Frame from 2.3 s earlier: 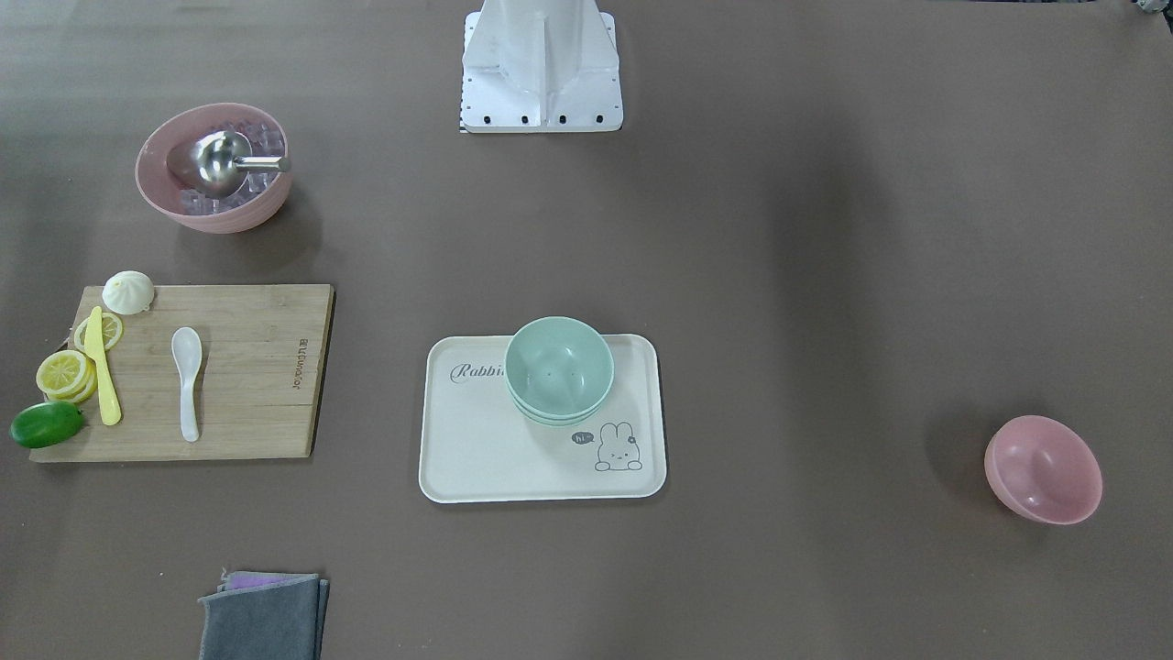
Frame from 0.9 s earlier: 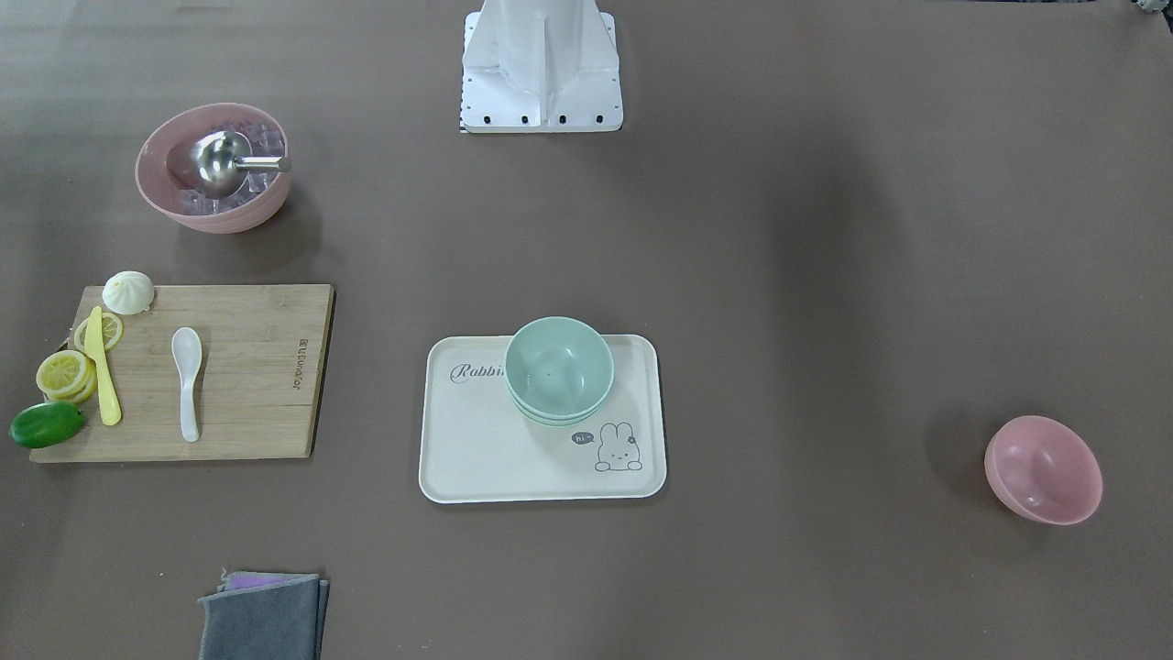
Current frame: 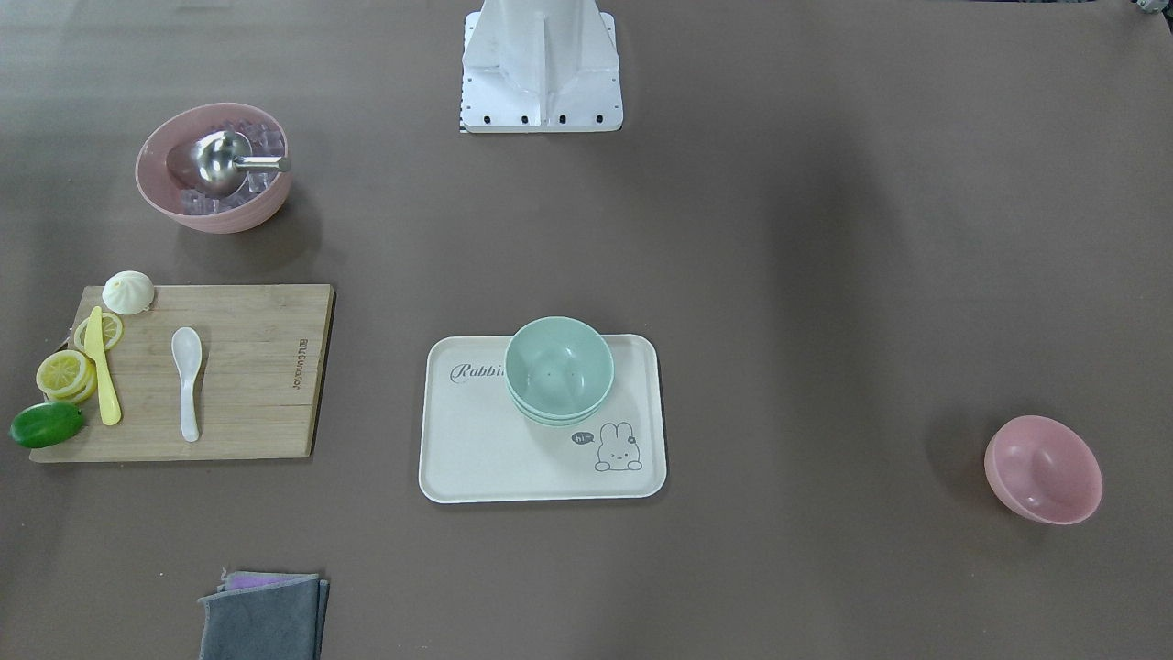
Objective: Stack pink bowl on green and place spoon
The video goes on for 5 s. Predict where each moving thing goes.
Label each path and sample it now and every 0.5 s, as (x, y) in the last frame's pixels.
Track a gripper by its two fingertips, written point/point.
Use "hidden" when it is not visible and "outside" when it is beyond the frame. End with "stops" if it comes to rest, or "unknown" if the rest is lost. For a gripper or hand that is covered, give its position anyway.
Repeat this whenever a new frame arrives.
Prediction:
robot's left gripper: outside outside outside outside outside outside/(1115, 400) (1167, 434)/(1094, 436) (1151, 447)/(1083, 453) (1105, 446)/(1046, 452) (1080, 446)/(1075, 447) (1130, 434)/(1127, 434)

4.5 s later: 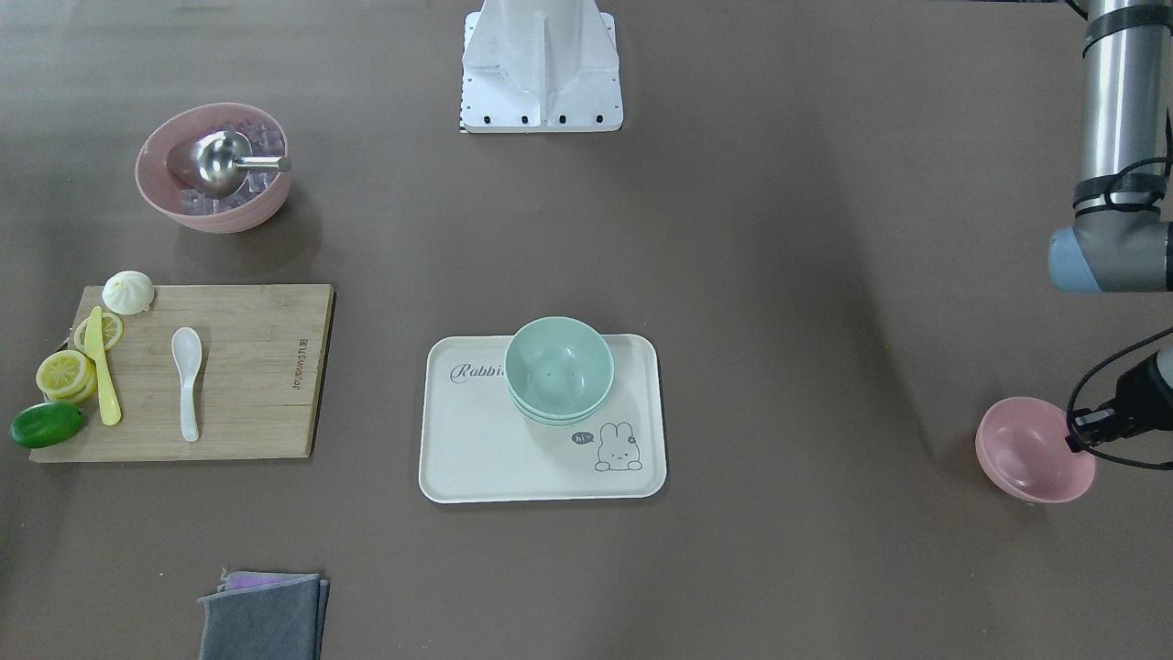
small pink bowl: (1036, 449) (1042, 447) (1048, 445) (947, 435) (794, 421) (716, 417) (701, 423) (689, 427) (688, 426) (675, 424) (638, 422)
white spoon: (187, 379) (187, 379) (187, 379) (187, 379) (187, 379) (187, 379) (187, 379) (186, 380) (182, 381) (174, 382) (156, 384)
robot's left gripper: (1077, 446)/(1070, 447) (1129, 435)/(1127, 436) (1107, 427)/(1104, 428) (984, 418)/(981, 420) (820, 396)/(818, 397) (743, 396)/(740, 398) (729, 403)/(726, 405) (727, 403)/(725, 405) (726, 402)/(723, 404) (724, 401)/(722, 403) (695, 395)/(692, 397)
robot's right gripper: outside outside (19, 279)/outside (143, 353)/(59, 369) (195, 388)/(120, 407) (223, 382)/(155, 400) (218, 383)/(155, 400) (211, 387)/(159, 400) (206, 389)/(166, 399) (182, 397)/(174, 399) (148, 400)/(142, 402)

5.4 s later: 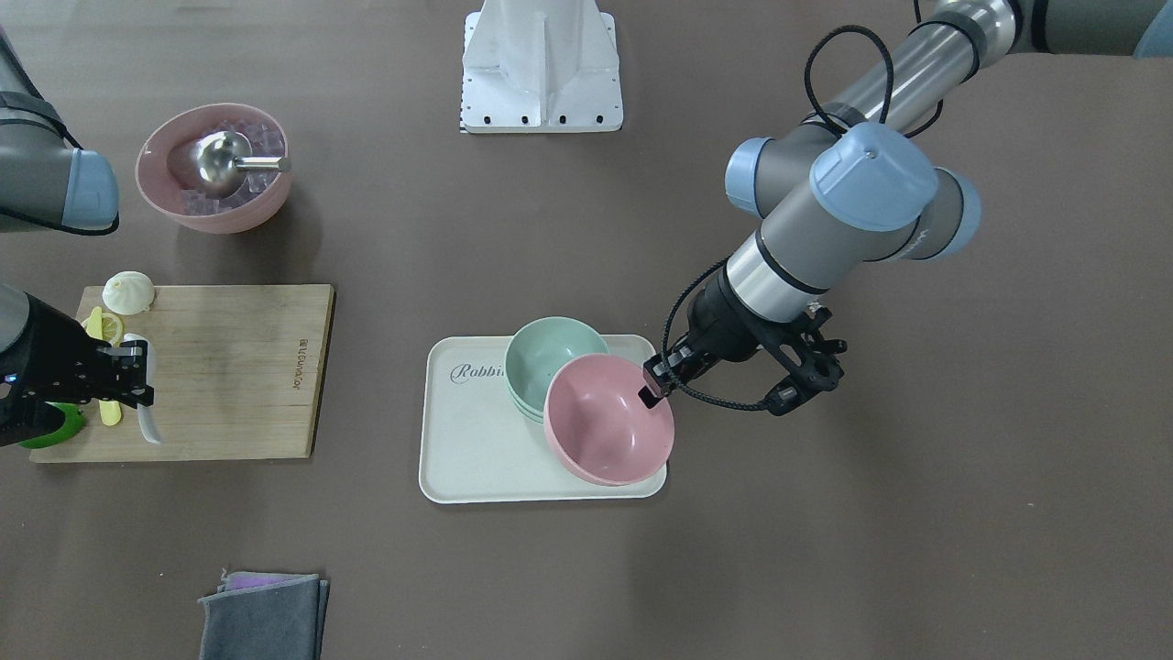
small pink bowl: (609, 420) (581, 383) (557, 350) (560, 346) (562, 342) (557, 339) (555, 341) (558, 351) (560, 359) stops
white spoon: (141, 385) (147, 387) (152, 389) (153, 389) (154, 389) (156, 389) (158, 389) (158, 389) (158, 389) (174, 389) (267, 382)
robot's left gripper: (648, 398)/(645, 399) (587, 366)/(584, 367) (602, 340)/(599, 341) (604, 338)/(601, 338) (610, 344)/(606, 344) (603, 340)/(600, 340) (600, 339)/(597, 339) (606, 351)/(603, 351) (614, 356)/(598, 356) (644, 359)/(586, 357) (773, 383)/(713, 384)
robot's right gripper: (151, 398)/(145, 399) (159, 401)/(153, 403) (162, 402)/(156, 403) (163, 401)/(157, 403) (164, 401)/(158, 403) (164, 401)/(158, 403) (167, 401)/(161, 402) (167, 401)/(161, 402) (167, 401)/(161, 402) (171, 401)/(165, 403) (281, 384)/(274, 386)

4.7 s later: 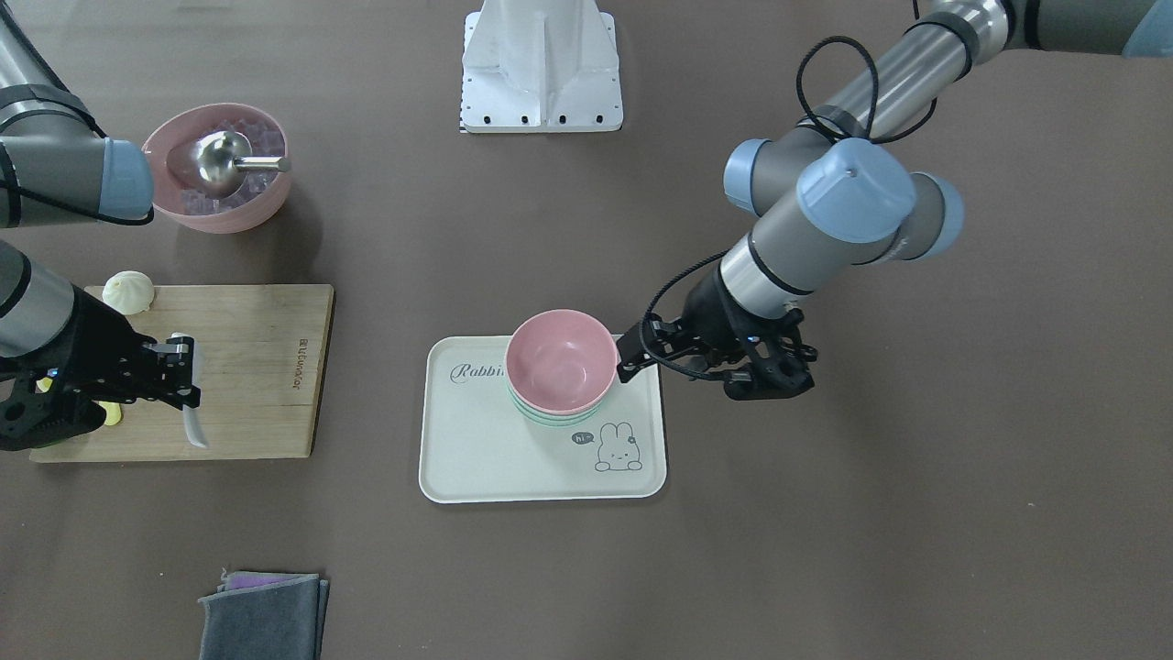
white spoon: (187, 389) (339, 376) (492, 363) (534, 364) (550, 381) stops
robot's left gripper: (684, 373)/(622, 374) (855, 377)/(797, 373) (901, 370)/(844, 364) (900, 370)/(843, 364) (900, 372)/(843, 366) (925, 373)/(867, 367) (1094, 364)/(1030, 359) outside/(1145, 316) outside/(1152, 293) outside/(1167, 284) outside
robot's right gripper: (197, 400)/(191, 401) (378, 361)/(372, 362) (512, 354)/(506, 354) (542, 368)/(536, 368) (567, 371)/(525, 369) (539, 367)/(468, 365) (341, 327)/(256, 324) (87, 286)/outside outside outside outside

